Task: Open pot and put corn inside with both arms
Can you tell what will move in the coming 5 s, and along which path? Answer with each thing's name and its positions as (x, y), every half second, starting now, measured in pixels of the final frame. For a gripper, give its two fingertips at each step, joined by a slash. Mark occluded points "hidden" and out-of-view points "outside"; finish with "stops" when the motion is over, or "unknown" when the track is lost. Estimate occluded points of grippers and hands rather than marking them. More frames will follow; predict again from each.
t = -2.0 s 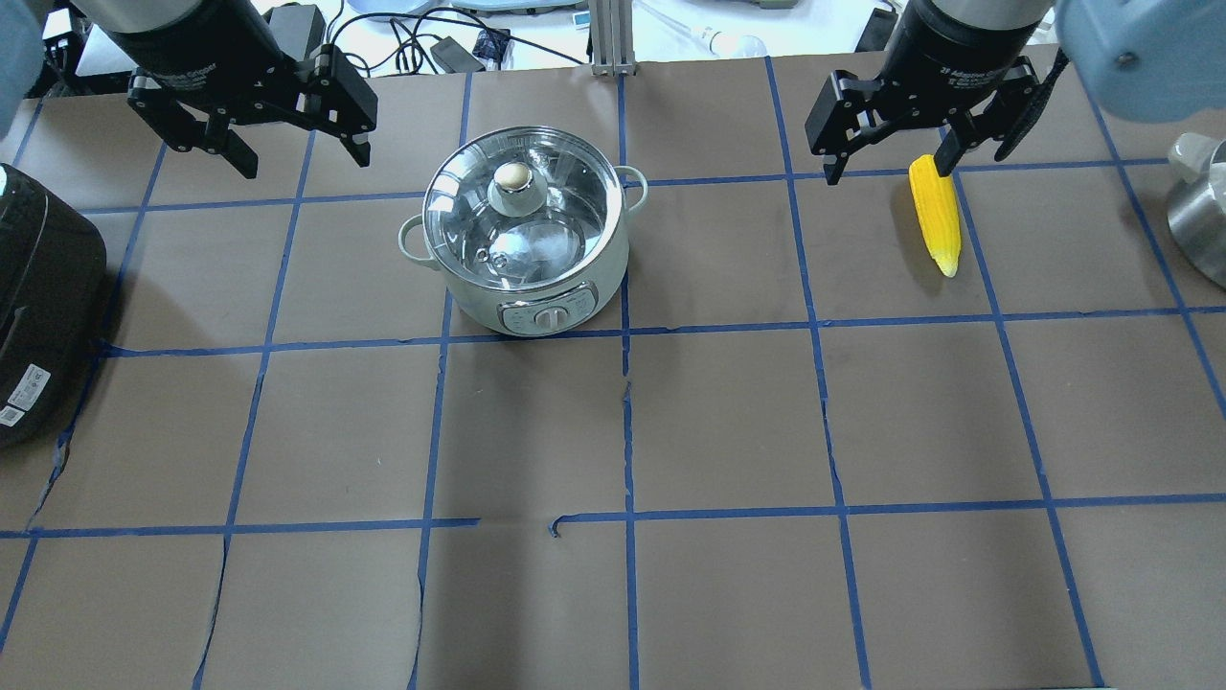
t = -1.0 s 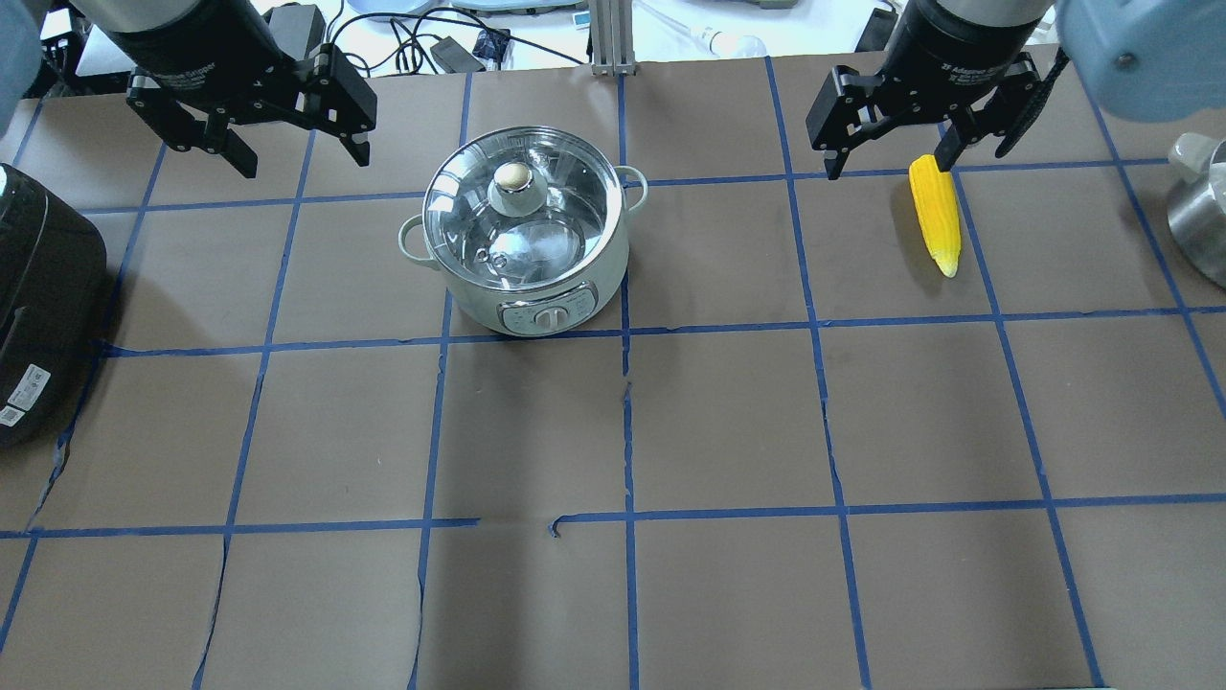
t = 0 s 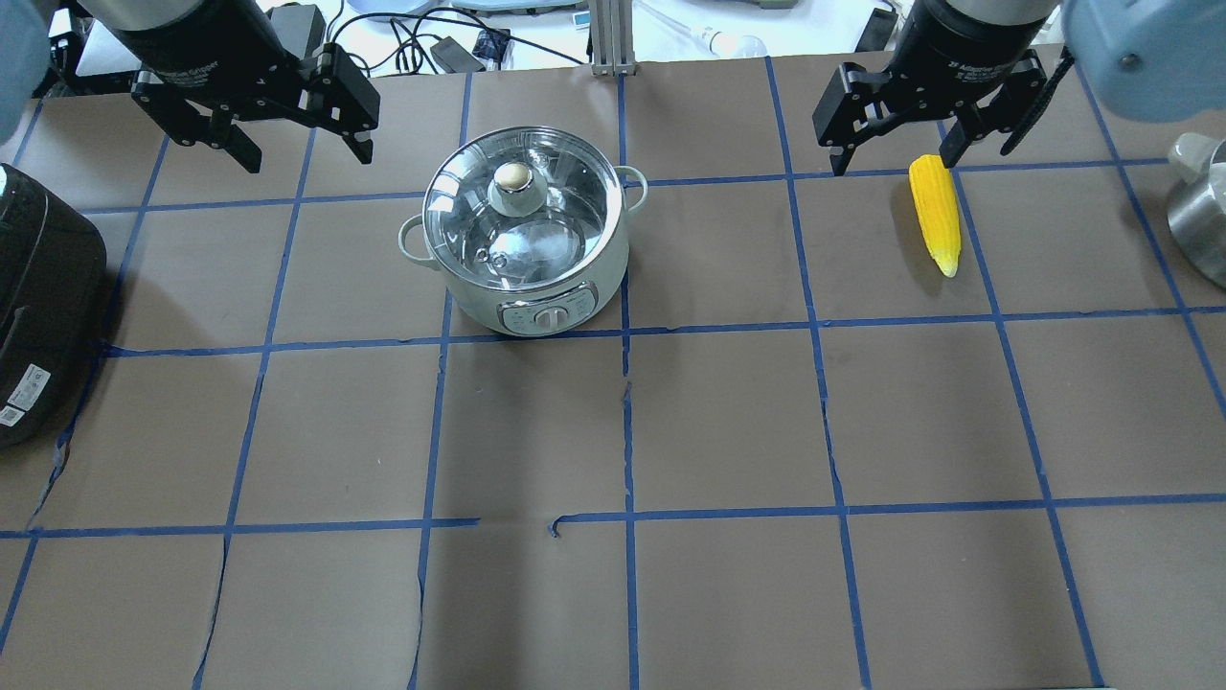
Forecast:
glass pot lid: (523, 207) (523, 207) (523, 207) (523, 207) (523, 207) (518, 203) (511, 176) (358, 207) (252, 240) (263, 282) (274, 324)
yellow corn cob: (935, 215) (935, 215) (935, 215) (935, 215) (935, 215) (936, 215) (941, 220) (908, 203) (840, 189) (680, 187) (521, 184)
robot's left gripper: (262, 164)/(365, 156) (278, 168)/(373, 163) (355, 136)/(436, 127) (454, 141)/(528, 133) (470, 175)/(542, 169) (491, 183)/(532, 178) (479, 152)/(518, 146) (310, 147)/(350, 141) (213, 221)/(251, 222) (224, 288)/(260, 287) (242, 306)/(277, 305)
robot's right gripper: (840, 166)/(941, 160) (894, 150)/(992, 148) (918, 139)/(1007, 139) (931, 158)/(1003, 159) (929, 186)/(995, 189) (916, 194)/(978, 197) (913, 201)/(967, 204) (913, 200)/(941, 201) (832, 156)/(858, 156) (659, 127)/(686, 127) (516, 151)/(543, 152)

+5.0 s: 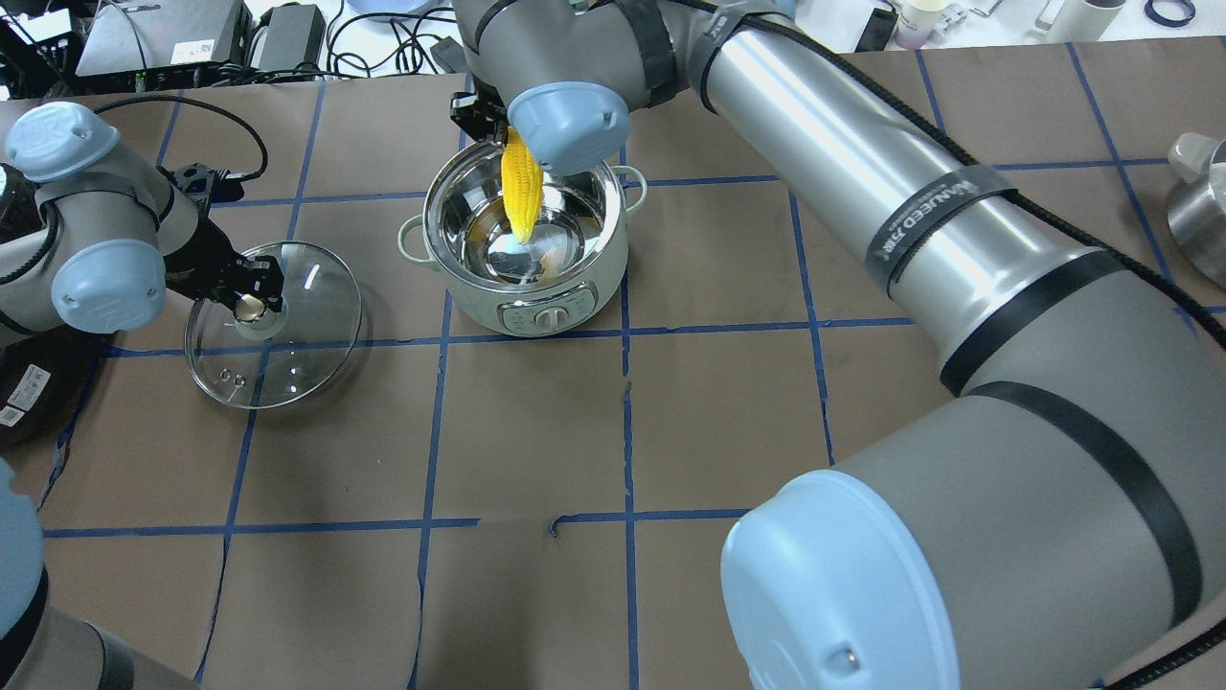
yellow corn cob: (521, 184) (506, 223) (503, 240) (507, 232) stops
robot's left gripper: (242, 306)/(277, 305) (226, 302)/(283, 300) (171, 246)/(246, 244) (185, 136)/(286, 130) (238, 153)/(344, 145) (243, 173)/(351, 167) stops
robot's right gripper: (516, 151)/(543, 152) (488, 199)/(514, 199) (497, 223)/(522, 222) (496, 231)/(534, 229) (485, 210)/(553, 209) (539, 164)/(614, 163) (694, 152)/(779, 143) (785, 184)/(877, 163) (796, 184)/(891, 164) (842, 164)/(945, 150) (854, 157)/(960, 148)

